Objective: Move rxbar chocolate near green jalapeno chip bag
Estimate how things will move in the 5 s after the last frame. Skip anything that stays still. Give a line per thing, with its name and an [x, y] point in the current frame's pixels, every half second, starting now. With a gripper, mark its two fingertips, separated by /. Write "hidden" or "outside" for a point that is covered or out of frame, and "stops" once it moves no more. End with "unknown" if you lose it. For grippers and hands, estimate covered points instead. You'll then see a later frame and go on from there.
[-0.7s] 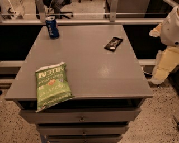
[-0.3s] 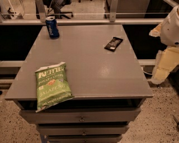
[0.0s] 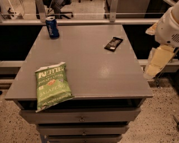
black rxbar chocolate bar: [114, 44] [114, 44] [114, 44] [114, 44] [114, 44] [114, 44] [115, 44] [113, 47] [105, 52] [90, 62] [81, 68]
robot gripper with yellow fingers: [147, 77]/[147, 32] [128, 62]/[137, 28] [115, 53]/[129, 26] [107, 47]/[124, 27] [105, 47]/[121, 30] [105, 46]/[117, 34] [106, 46]/[114, 37] [106, 48]/[110, 40] [97, 54]/[101, 43] [83, 66]/[83, 53] [74, 73]/[72, 59]

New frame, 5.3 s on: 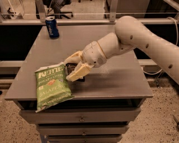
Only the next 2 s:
black rxbar chocolate bar: [75, 72] [76, 76] [77, 78] stops
robot gripper with yellow fingers: [68, 78]/[65, 63] [69, 80]/[65, 62] [74, 81]/[70, 55] [86, 78]/[83, 46] [106, 68]/[108, 37]

